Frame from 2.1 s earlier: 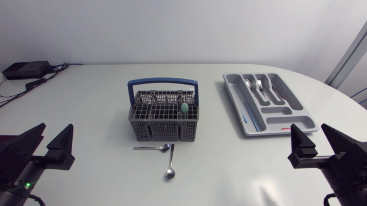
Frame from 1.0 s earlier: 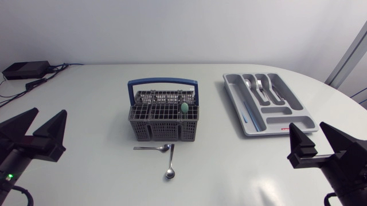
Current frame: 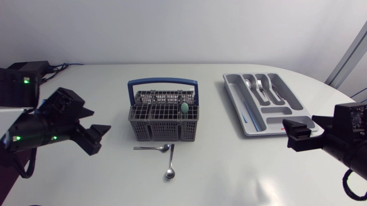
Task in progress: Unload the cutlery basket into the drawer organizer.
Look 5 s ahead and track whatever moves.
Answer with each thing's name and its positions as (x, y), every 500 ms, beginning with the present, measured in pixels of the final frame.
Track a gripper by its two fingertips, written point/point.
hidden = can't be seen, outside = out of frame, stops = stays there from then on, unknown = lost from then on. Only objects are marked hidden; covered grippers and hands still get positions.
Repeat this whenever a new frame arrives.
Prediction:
metal teaspoon: (154, 148) (154, 148) (154, 148) (154, 149) (156, 156) (157, 167) (160, 171) (162, 175) (164, 174) (167, 174) (169, 174)
robot's left gripper: (95, 117)/(113, 133) (128, 144)/(130, 170) (146, 153)/(143, 176) (150, 149)/(148, 167) (151, 162)/(150, 172) (150, 174)/(148, 182) (139, 167)/(138, 175) (155, 186)/(152, 195) (167, 195)/(164, 205) (167, 180)/(165, 194) (162, 173)/(157, 188)
robot's right gripper: (281, 122)/(312, 119) (268, 143)/(293, 128) (264, 146)/(287, 129) (264, 146)/(287, 128) (265, 147)/(289, 129) (267, 150)/(291, 131) (267, 152)/(291, 132) (268, 154)/(292, 134) (263, 157)/(286, 135) (247, 167)/(263, 143) (233, 165)/(248, 142)

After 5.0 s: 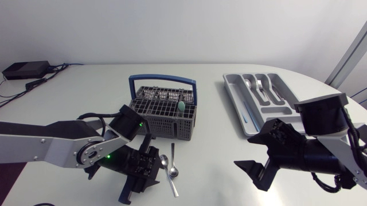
metal teaspoon: (169, 174) (169, 174) (163, 177) (160, 179) (158, 178) (157, 177) (157, 177) (157, 177) (157, 176) (158, 176) (158, 181)
robot's left gripper: (162, 173)/(157, 188) (169, 176)/(160, 189) (163, 178)/(156, 187) (158, 182)/(155, 186) (154, 178)/(152, 182) (153, 167)/(152, 171) (137, 141)/(136, 162) (128, 129)/(133, 152) (129, 132)/(134, 155) (128, 130)/(134, 153) (127, 129)/(133, 152)
robot's right gripper: (233, 165)/(248, 142) (233, 165)/(248, 142) (232, 164)/(248, 142) (233, 164)/(248, 141) (237, 161)/(253, 140) (225, 167)/(238, 143) (175, 175)/(187, 151) (151, 182)/(163, 158) (156, 181)/(165, 165) (157, 178)/(160, 174) (158, 182)/(158, 181)

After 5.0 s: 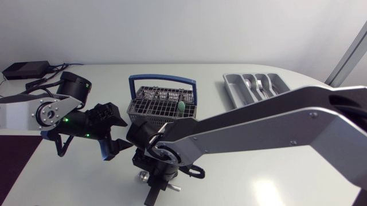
metal teaspoon: (158, 181) (170, 164) (215, 151) (260, 138) (281, 129) (286, 121) (286, 128) stops
metal teaspoon: (173, 162) (172, 164) (172, 163) (173, 162) (173, 162) (173, 162) (173, 162) (163, 159) (147, 157) (144, 157) (144, 157)
robot's left gripper: (127, 129)/(133, 152) (128, 133)/(133, 156) (147, 147)/(147, 175) (172, 157)/(171, 186) (182, 161)/(185, 188) (183, 163)/(186, 191) (181, 163)/(184, 188) (173, 170)/(174, 185) (139, 171)/(140, 184) (129, 155)/(131, 173) (120, 139)/(126, 158)
robot's right gripper: (158, 182)/(158, 181) (171, 166)/(171, 165) (233, 150)/(233, 150) (267, 142)/(267, 142) (285, 124)/(285, 124) (287, 123)/(286, 118) (280, 126)/(281, 105) (251, 143)/(251, 116) (207, 165)/(203, 137) (176, 170)/(173, 144) (156, 171)/(155, 147)

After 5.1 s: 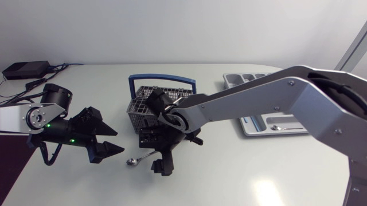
metal teaspoon: (144, 157) (144, 157) (146, 161) (150, 167) (170, 169) (190, 171) (252, 143) (283, 126) (287, 124) stops
robot's left gripper: (118, 138)/(125, 156) (116, 137)/(124, 155) (111, 136)/(119, 153) (112, 136)/(120, 153) (113, 136)/(121, 153) (120, 137)/(127, 156) (125, 134)/(133, 152) (125, 130)/(134, 148) (125, 127)/(135, 145) (112, 109)/(125, 120) (120, 108)/(132, 117)
robot's right gripper: (152, 171)/(152, 147) (146, 168)/(147, 145) (146, 170)/(147, 158) (153, 174)/(154, 167) (155, 169)/(155, 169) (192, 174)/(192, 173) (260, 143)/(260, 143) (287, 126)/(287, 126) (287, 126)/(286, 122) (257, 120)/(259, 100) (202, 128)/(211, 110)

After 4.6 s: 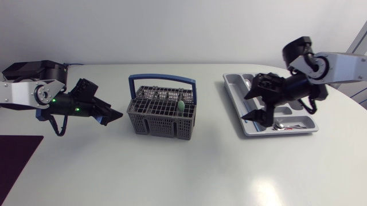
grey cutlery basket with blue handle: (162, 110) (164, 110) (168, 111) (170, 112) (170, 112) (170, 112) (170, 110) stops
green plastic spoon: (181, 113) (183, 113) (187, 113) (191, 113) (191, 113) (191, 113) (190, 112) (189, 110) (189, 110) hidden hidden
robot's left gripper: (112, 110)/(125, 120) (123, 109)/(135, 118) (124, 114)/(136, 124) (127, 117)/(139, 130) (120, 106)/(133, 121) (147, 110)/(156, 134) (178, 98)/(175, 124) (186, 99)/(179, 123) (171, 105)/(163, 132) (150, 116)/(146, 144) (149, 111)/(148, 139)
robot's right gripper: (242, 121)/(246, 100) (198, 130)/(208, 112) (197, 128)/(208, 111) (198, 136)/(209, 117) (193, 120)/(206, 103) (202, 114)/(216, 99) (212, 135)/(223, 119) (211, 139)/(222, 121) (189, 113)/(202, 100) (184, 112)/(195, 105) (186, 105)/(189, 104)

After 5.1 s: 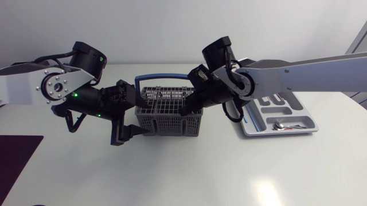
green plastic spoon: hidden (187, 110) (194, 90) (243, 82) hidden hidden hidden (288, 128) stops
robot's left gripper: (149, 111)/(148, 139) (149, 113)/(148, 140) (148, 115)/(147, 143) (147, 116)/(148, 144) (147, 117)/(148, 144) (145, 118)/(147, 146) (144, 120)/(145, 148) (138, 119)/(141, 147) (133, 135)/(136, 161) (139, 139)/(142, 163) (140, 129)/(144, 150)
robot's right gripper: (186, 105)/(187, 104) (185, 96)/(185, 96) (189, 79)/(189, 79) (249, 72)/(249, 72) (297, 104)/(297, 104) (295, 113)/(295, 113) (280, 122)/(289, 117) (269, 115)/(288, 104) (223, 81)/(226, 80) (196, 78)/(197, 78) (199, 90)/(199, 90)

